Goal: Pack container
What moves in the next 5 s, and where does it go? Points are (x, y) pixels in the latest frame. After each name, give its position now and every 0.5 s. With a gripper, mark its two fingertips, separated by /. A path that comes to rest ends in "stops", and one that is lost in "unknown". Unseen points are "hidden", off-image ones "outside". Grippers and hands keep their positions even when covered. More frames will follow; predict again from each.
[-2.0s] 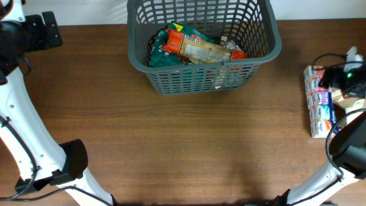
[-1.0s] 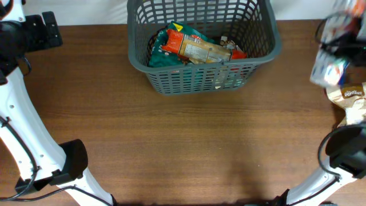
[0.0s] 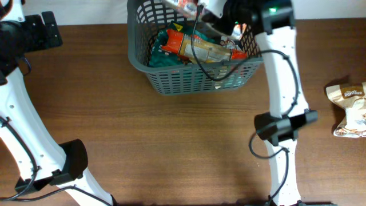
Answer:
colourful tissue multipack: (202, 14) (199, 22) (200, 28) (205, 34) (206, 44) (204, 58) (203, 62) stops
robot's right gripper: (203, 17)/(205, 10) (198, 32)/(201, 25) (204, 28)/(208, 22) (209, 41)/(211, 35) (206, 52)/(214, 25) (253, 6)/outside outside (347, 92)/outside (345, 105)/outside (344, 111)/outside (344, 116)/(359, 119)

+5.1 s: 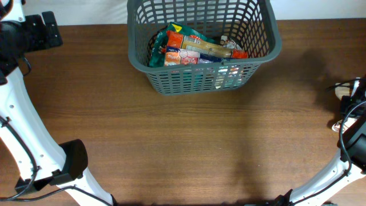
beige and brown snack pouch: (349, 107) (349, 81) (310, 32) (246, 21) (230, 27) (214, 33) (210, 34) stops
robot's right gripper: (346, 117)/(356, 118) (328, 102)/(328, 102) (320, 0)/(320, 0) (225, 2)/(225, 2) (212, 34)/(236, 18) outside outside (331, 8)/outside (337, 88)/outside (272, 123)/(308, 119) (267, 126)/(299, 124)

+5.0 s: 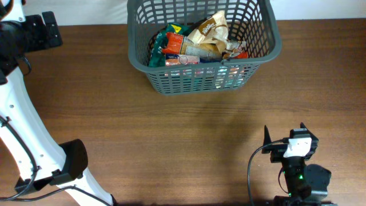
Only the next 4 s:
robot's left gripper: (10, 33)/(54, 26) (10, 33)/(54, 26) (10, 33)/(54, 26) (30, 84)/(80, 81) (73, 119)/(112, 118) (89, 124)/(123, 123) (94, 127)/(126, 127) stops

